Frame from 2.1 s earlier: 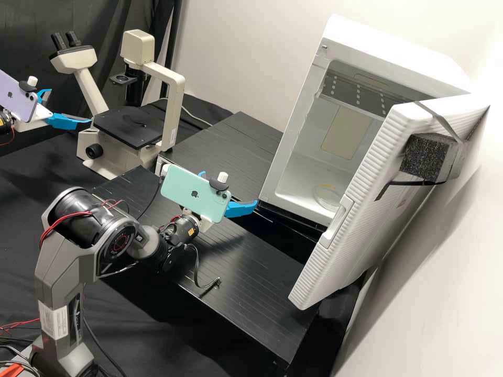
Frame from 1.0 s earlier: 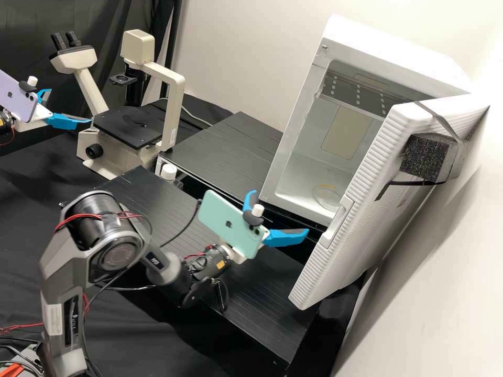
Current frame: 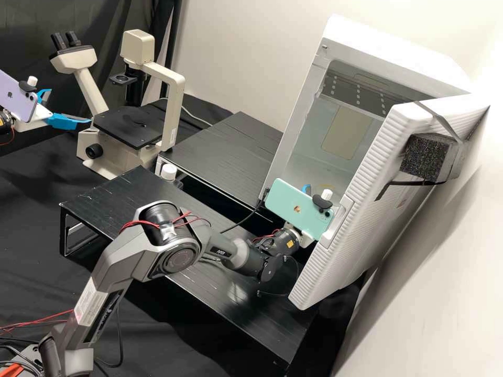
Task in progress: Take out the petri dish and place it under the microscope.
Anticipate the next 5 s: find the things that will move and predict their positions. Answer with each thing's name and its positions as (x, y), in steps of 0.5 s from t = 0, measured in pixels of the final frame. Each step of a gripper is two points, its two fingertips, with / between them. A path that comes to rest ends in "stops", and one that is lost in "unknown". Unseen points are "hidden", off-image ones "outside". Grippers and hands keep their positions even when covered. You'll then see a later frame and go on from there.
clear petri dish: (329, 196) hidden hidden hidden hidden hidden hidden hidden hidden (290, 197) (219, 175)
robot's right gripper: (361, 222)/(311, 188) (359, 218)/(310, 184) (363, 208)/(311, 179) (356, 215)/(307, 186) (353, 210)/(317, 189) (354, 210)/(318, 188) (353, 209)/(318, 187) (352, 209)/(317, 187) (349, 216)/(313, 192) (316, 215)/(278, 187) (232, 178)/(189, 160)

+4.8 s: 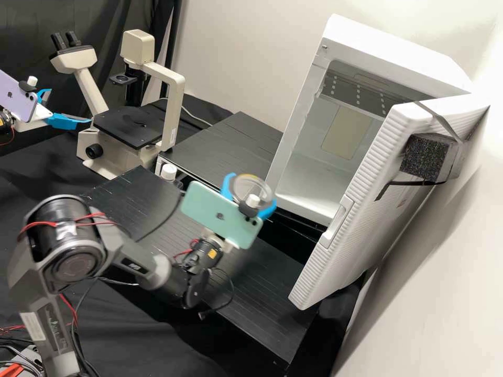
clear petri dish: (251, 191) (171, 150) (155, 139) (139, 128) (132, 121) (131, 117) (133, 118) (135, 118) stops
robot's right gripper: (272, 203)/(232, 178) (196, 156)/(151, 143) (171, 142)/(128, 130) (158, 133)/(117, 125) (153, 118)/(113, 111) (153, 120)/(116, 116) (157, 124)/(121, 117) (163, 128)/(113, 118) (165, 130)/(115, 120) (167, 135)/(115, 125) (165, 130)/(107, 122)

